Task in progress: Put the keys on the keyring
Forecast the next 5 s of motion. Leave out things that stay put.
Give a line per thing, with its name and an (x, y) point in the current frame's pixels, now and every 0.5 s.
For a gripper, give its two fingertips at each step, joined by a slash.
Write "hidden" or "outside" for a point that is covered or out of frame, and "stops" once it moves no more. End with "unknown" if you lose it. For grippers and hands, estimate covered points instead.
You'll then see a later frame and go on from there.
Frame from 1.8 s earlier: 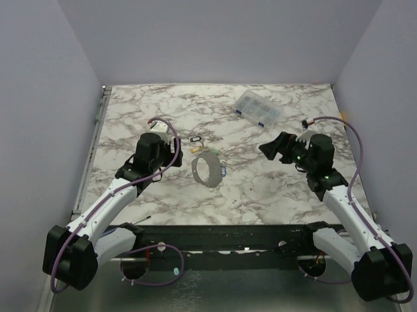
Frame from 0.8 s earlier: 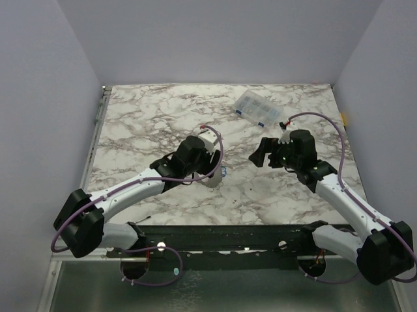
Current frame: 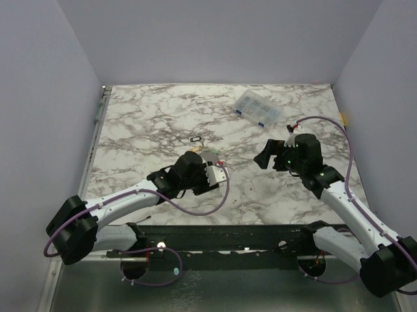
grey metal keyring plate: (207, 169) (207, 169) (207, 169) (207, 169) (207, 169) (207, 169) (207, 169) (207, 169) hidden (209, 185) (212, 188)
key with yellow tag: (196, 149) (196, 149) (196, 149) hidden (196, 149) (196, 149) (196, 149) (196, 149) (195, 154) (199, 172) (198, 189)
key with green tag: (214, 152) (214, 152) (214, 152) (214, 152) hidden hidden hidden (215, 152) (216, 156) (217, 174) (214, 187)
key with blue tag: hidden (223, 171) hidden (223, 171) hidden hidden hidden hidden hidden (219, 193) (221, 193)
robot's left gripper: (210, 176)/(213, 186) (212, 186)/(211, 193) (216, 179)/(215, 186) (199, 161)/(207, 170) (172, 143)/(185, 145) (162, 142)/(176, 143) (162, 142)/(175, 143) (162, 142)/(175, 143) (162, 142)/(176, 144) (175, 142)/(188, 147) (203, 158)/(209, 169)
robot's right gripper: (255, 158)/(274, 159) (253, 163)/(271, 165) (252, 163)/(271, 164) (241, 171)/(259, 169) (215, 180)/(234, 175) (199, 181)/(211, 176) (205, 185)/(212, 182) (208, 184)/(208, 184) (221, 187)/(221, 187) (223, 182)/(223, 182) (229, 188)/(229, 188)

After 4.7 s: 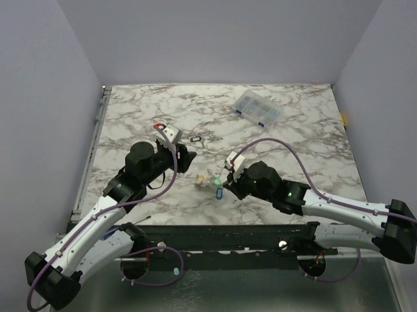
grey metal keyring plate: (209, 185) (213, 191) (214, 200) (214, 204) (217, 198) hidden hidden hidden (232, 199) (234, 196) (235, 192)
key with yellow tag: (200, 179) (196, 195) (196, 211) (195, 218) (202, 214) hidden hidden hidden (217, 223) (218, 218) (217, 208)
key with green tag: (217, 181) (211, 190) (212, 201) hidden hidden hidden hidden hidden hidden hidden hidden
key with blue tag: (219, 193) (223, 193) hidden (219, 201) hidden hidden hidden hidden hidden hidden (237, 197)
robot's left gripper: (185, 145)/(196, 152) (209, 164)/(213, 177) (221, 181)/(221, 191) (229, 187)/(229, 197) (227, 179)/(227, 196) (239, 180)/(242, 201) (256, 184)/(257, 200) (252, 187)/(254, 195) (252, 187)/(253, 193) (250, 190)/(250, 191) (246, 187)/(246, 188)
robot's right gripper: (224, 184)/(224, 184) (230, 187)/(230, 187) (230, 192)/(230, 192) (231, 194)/(231, 194) (232, 190)/(232, 189) (238, 181)/(238, 181) (249, 185)/(249, 185) (250, 186)/(250, 186) (245, 187)/(245, 187) (244, 190)/(249, 177) (265, 194)/(269, 173)

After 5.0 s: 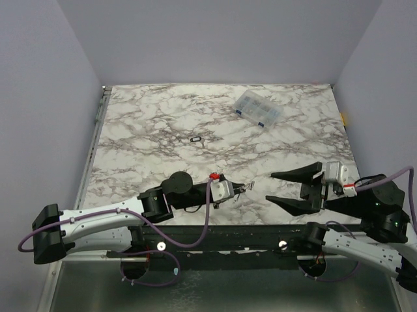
key with yellow tag: (216, 207) (214, 207) (212, 210) (208, 206) (211, 205) (207, 204) (209, 207) (205, 205) (211, 213) (238, 214) (221, 211)
key with green tag: hidden hidden (226, 203) (225, 203) (226, 203) (226, 201) (225, 202) (222, 202) hidden (249, 196) (245, 201)
key with blue tag: (237, 197) (235, 199) (235, 200) (236, 198) (237, 201) (238, 198) (234, 200) (234, 200) (236, 199) (250, 190) (246, 189)
robot's left gripper: (245, 188)/(245, 188) (243, 189)/(243, 190) (242, 189)/(243, 189) (242, 189)/(242, 190) (242, 188)/(242, 188) (242, 187)/(242, 187) (242, 186)/(242, 187) (240, 187)/(240, 187) (239, 184)/(242, 197) (241, 178)/(245, 192) (239, 169)/(245, 183)
robot's right gripper: (266, 195)/(270, 173) (244, 191)/(245, 180) (237, 195)/(239, 183) (236, 194)/(237, 184) (239, 188)/(239, 184) (241, 187)/(242, 184) (240, 185)/(240, 182) (237, 184)/(237, 182) (240, 181)/(240, 181) (242, 177)/(242, 177) (236, 172)/(236, 172)

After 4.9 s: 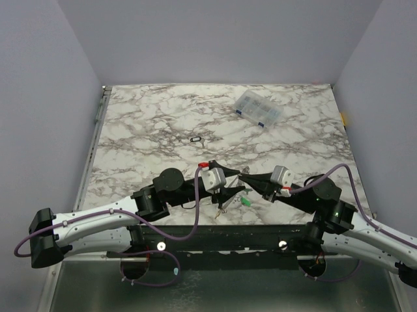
grey metal keyring plate: (234, 189) (231, 181) (227, 178) (226, 182) (226, 185) (226, 188) (225, 188) (225, 187) (221, 189) stops
key with yellow tag: (220, 213) (224, 204) (204, 203) (212, 206) (210, 207) (203, 204) (202, 204) (205, 203) (205, 211) stops
key with green tag: (245, 201) hidden hidden hidden hidden (229, 198) (226, 199) (223, 201) (222, 204) (220, 202) hidden
key with blue tag: (248, 190) (239, 183) (234, 183) (227, 179) (229, 185) (240, 196) (239, 197) (233, 194) (230, 196) hidden (226, 195)
robot's left gripper: (241, 174)/(246, 187) (234, 166)/(242, 180) (235, 166)/(240, 174) (235, 170)/(238, 176) (234, 175)/(237, 184) (236, 182)/(236, 182) (235, 183)/(235, 183) (233, 179)/(233, 179) (235, 179)/(235, 179) (235, 180)/(235, 180) (233, 182)/(234, 184)
robot's right gripper: (239, 175)/(239, 175) (234, 172)/(234, 172) (233, 172)/(233, 172) (231, 174)/(231, 174) (231, 181)/(231, 181) (230, 183)/(230, 183) (232, 188)/(235, 173) (240, 186)/(244, 168) (234, 184)/(235, 178) (234, 181)/(236, 175) (233, 180)/(233, 180)

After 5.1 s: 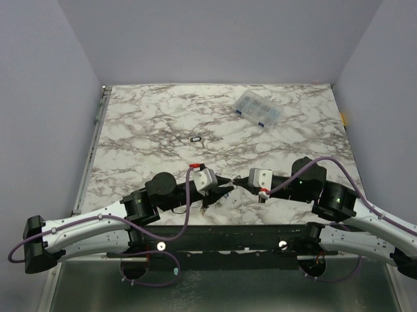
grey metal keyring plate: (221, 189) (228, 194) (233, 190) (231, 188) (223, 180) (230, 179) (232, 175) (230, 172) (229, 175) (231, 181) (226, 200)
key with yellow tag: (203, 211) (215, 222) (223, 213) (217, 206) hidden (220, 205) (219, 196) (216, 192) (217, 192) (222, 196) (215, 229)
key with green tag: hidden hidden hidden hidden hidden (238, 193) hidden hidden hidden (230, 180) hidden
key with blue tag: (226, 195) (233, 192) (237, 196) (246, 194) (233, 186) (241, 185) (239, 181) hidden hidden (231, 178) hidden
robot's left gripper: (232, 181)/(234, 188) (231, 181)/(236, 201) (231, 180)/(236, 198) (232, 183)/(233, 187) (229, 173)/(235, 190) (223, 174)/(228, 184) (226, 177)/(226, 177) (226, 174)/(226, 174) (223, 173)/(225, 175) (221, 172)/(225, 182) (229, 183)/(230, 191)
robot's right gripper: (233, 180)/(233, 180) (236, 180)/(236, 180) (236, 184)/(236, 184) (232, 181)/(232, 181) (230, 169)/(230, 169) (232, 168)/(232, 168) (231, 167)/(231, 167) (225, 159)/(226, 159) (225, 160)/(225, 160) (231, 170)/(231, 170) (232, 182)/(232, 182)

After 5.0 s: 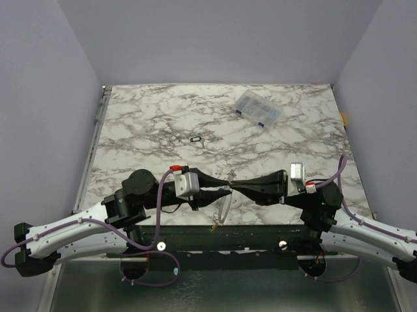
grey metal keyring plate: (225, 200) (233, 202) (231, 198) (231, 192) (229, 183) (231, 177) (233, 179) (231, 187) (230, 191) (233, 193) (233, 194)
key with yellow tag: (214, 228) (236, 234) (239, 228) (232, 209) (227, 205) (229, 199) (233, 198) (235, 206) (228, 213) (241, 214) (235, 213)
key with green tag: hidden (241, 214) (236, 207) (223, 193) hidden hidden hidden (217, 196) hidden (222, 202) (218, 199)
key with blue tag: hidden (238, 200) (233, 200) hidden hidden hidden hidden hidden hidden (218, 197) hidden
robot's left gripper: (230, 184)/(231, 192) (231, 190)/(231, 190) (228, 186)/(228, 186) (231, 175)/(231, 175) (231, 169)/(231, 169) (230, 166)/(230, 166) (231, 167)/(231, 167) (229, 173)/(229, 173) (228, 180)/(228, 180) (228, 181)/(228, 181) (231, 183)/(231, 183)
robot's right gripper: (232, 183)/(232, 183) (228, 186)/(228, 186) (238, 193)/(240, 172) (233, 188)/(240, 168) (228, 187)/(235, 175) (232, 175)/(232, 175) (236, 173)/(237, 172) (229, 186)/(235, 171) (224, 190)/(230, 172) (222, 185)/(226, 173) (223, 193)/(227, 175)

